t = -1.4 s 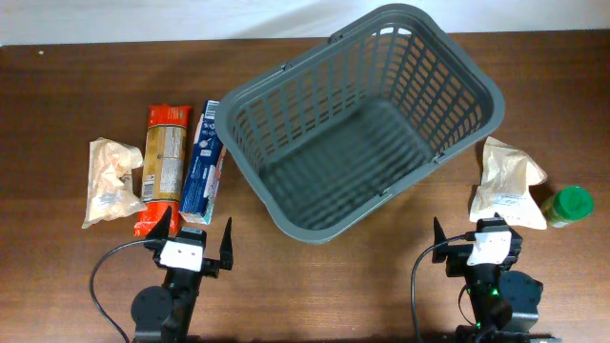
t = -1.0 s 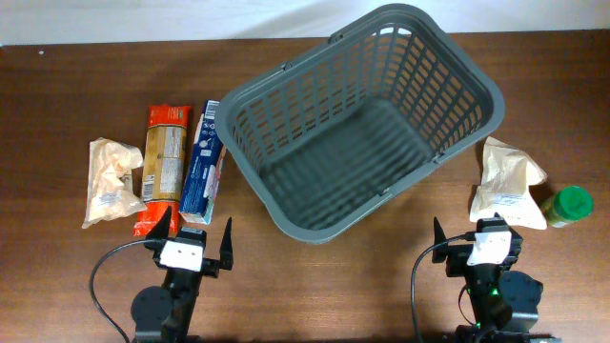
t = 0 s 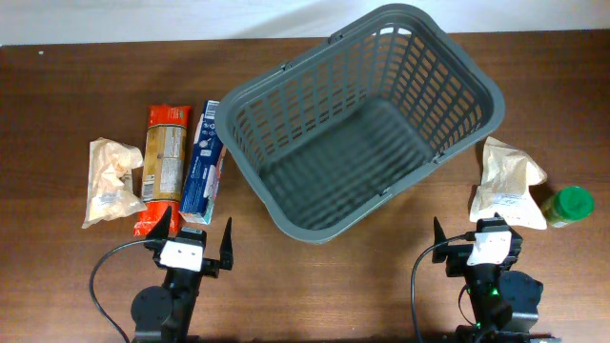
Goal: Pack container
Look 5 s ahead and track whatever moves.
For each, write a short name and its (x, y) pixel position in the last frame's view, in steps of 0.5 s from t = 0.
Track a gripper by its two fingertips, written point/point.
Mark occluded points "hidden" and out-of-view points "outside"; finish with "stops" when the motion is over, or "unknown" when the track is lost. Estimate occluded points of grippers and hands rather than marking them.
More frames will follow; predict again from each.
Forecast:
grey plastic basket: (359, 125) (359, 125) (359, 125) (359, 125) (359, 125) (359, 125) (359, 125) (359, 125) (343, 100) (356, 91) (366, 89)
robot's left gripper: (176, 210)/(228, 219) (186, 211)/(236, 222) (156, 224)/(215, 232) (134, 184)/(199, 188) (155, 170)/(186, 174) (237, 194)/(237, 194) (336, 245)/(336, 245) (356, 240)/(356, 240) (331, 208)/(331, 208) (298, 173)/(298, 173) (266, 170)/(266, 170)
robot's right gripper: (439, 220)/(490, 216) (429, 223)/(478, 214) (442, 231)/(500, 217) (483, 198)/(553, 178) (482, 168)/(518, 160) (486, 122)/(486, 122) (475, 113)/(475, 113) (462, 111)/(462, 111) (462, 116)/(462, 117) (461, 124)/(461, 124) (483, 73)/(483, 73)

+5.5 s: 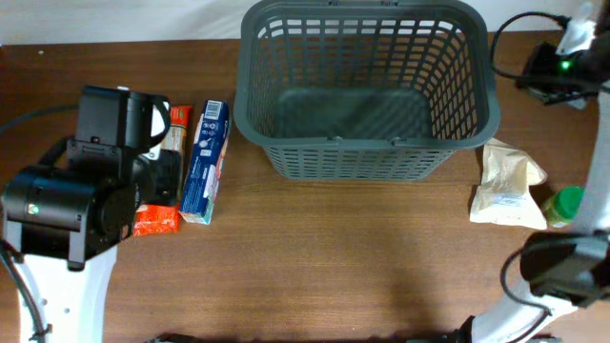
grey plastic basket: (366, 89) (345, 88) stops
blue tissue multipack: (203, 162) (203, 162) (203, 162) (203, 162) (203, 162) (201, 152) (183, 95) (225, 38) (352, 65) (339, 92) (334, 103)
robot's left gripper: (152, 167)/(152, 167) (150, 174)/(150, 174) (130, 174)/(141, 174) (126, 152)/(182, 149) (173, 170)/(212, 173) (211, 178)/(213, 178) (168, 92)/(174, 92) (254, 11)/(260, 18) (318, 88)/(317, 94) (317, 67)/(317, 112) (196, 21)/(248, 85)
robot's right gripper: (519, 85)/(519, 85) (466, 78)/(467, 78) (563, 108)/(563, 108) outside stops

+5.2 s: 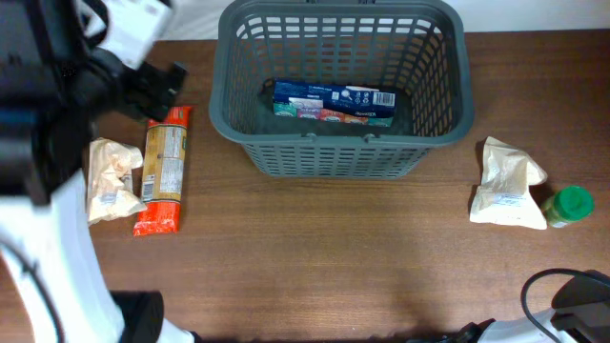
orange spaghetti packet: (163, 170) (163, 169) (165, 168) (160, 155) (151, 93) (235, 37) (342, 68) (343, 137) stops
robot's left gripper: (104, 38)/(174, 72) (144, 145)/(184, 148) (151, 167)/(189, 168) (167, 163)/(169, 163) (145, 77)/(148, 77) (268, 4)/(271, 7) (336, 104)/(336, 106) (341, 77)/(349, 119) (60, 64)/(130, 73) (82, 177)/(126, 162) (113, 187)/(125, 183)

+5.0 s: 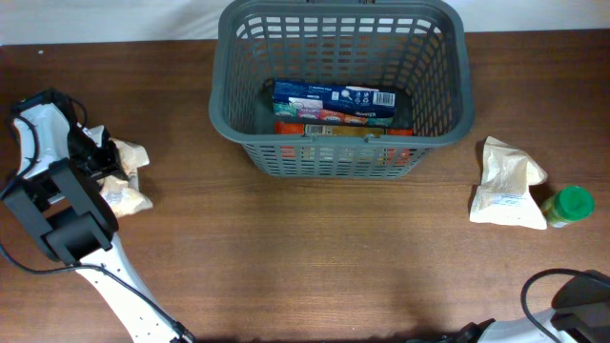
tan paper pouch: (119, 179) (114, 127) (198, 128) (289, 132) (368, 135) stops
robot's left gripper: (109, 188)/(128, 181) (113, 134)/(113, 134) outside (348, 62)/(348, 62) (366, 91)/(372, 119) outside/(265, 17) (142, 76)/(193, 79) (155, 122)/(202, 124) stops
robot's right gripper: outside outside outside outside outside outside outside outside outside (566, 161)/(600, 200) (558, 172)/(593, 208)

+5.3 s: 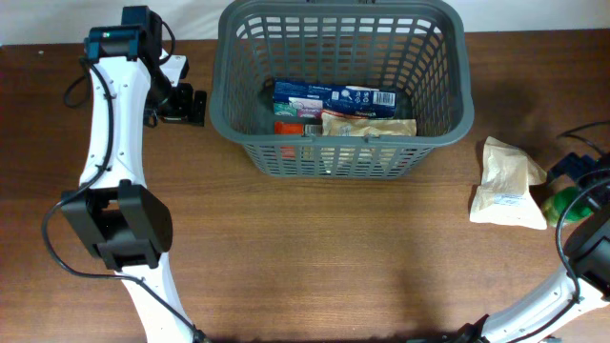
green-lidded jar: (567, 207) (567, 207) (567, 207) (567, 207) (576, 188) hidden (454, 19) hidden hidden (376, 115) (376, 115)
robot's right gripper: (548, 189)/(584, 223) (544, 192)/(578, 226) (545, 198)/(573, 225) (542, 203)/(568, 228) (549, 198)/(571, 219) (568, 85)/(596, 105) (385, 48)/(421, 40) (358, 97)/(385, 91) (381, 61)/(431, 57) outside (515, 151)/(553, 179)

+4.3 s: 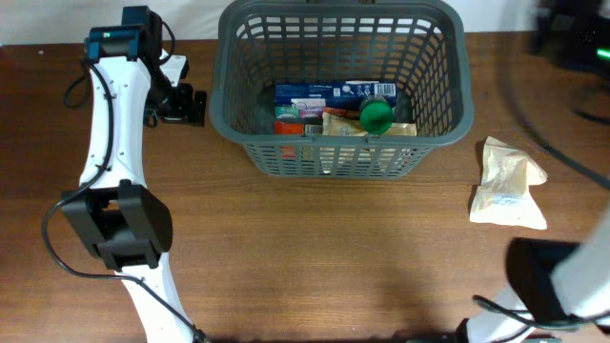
cream paper pouch: (508, 186) (508, 186) (508, 186) (547, 108) (535, 44) (355, 48) (322, 90) (307, 107) stops
robot's right gripper: (564, 13)/outside (560, 121)/(602, 155) (497, 172)/(529, 196) (524, 168)/(524, 168) (543, 13)/(543, 13) (343, 56)/(343, 56) (312, 88)/(342, 82) outside (592, 47)/outside (557, 81)/(608, 104) (571, 76)/outside

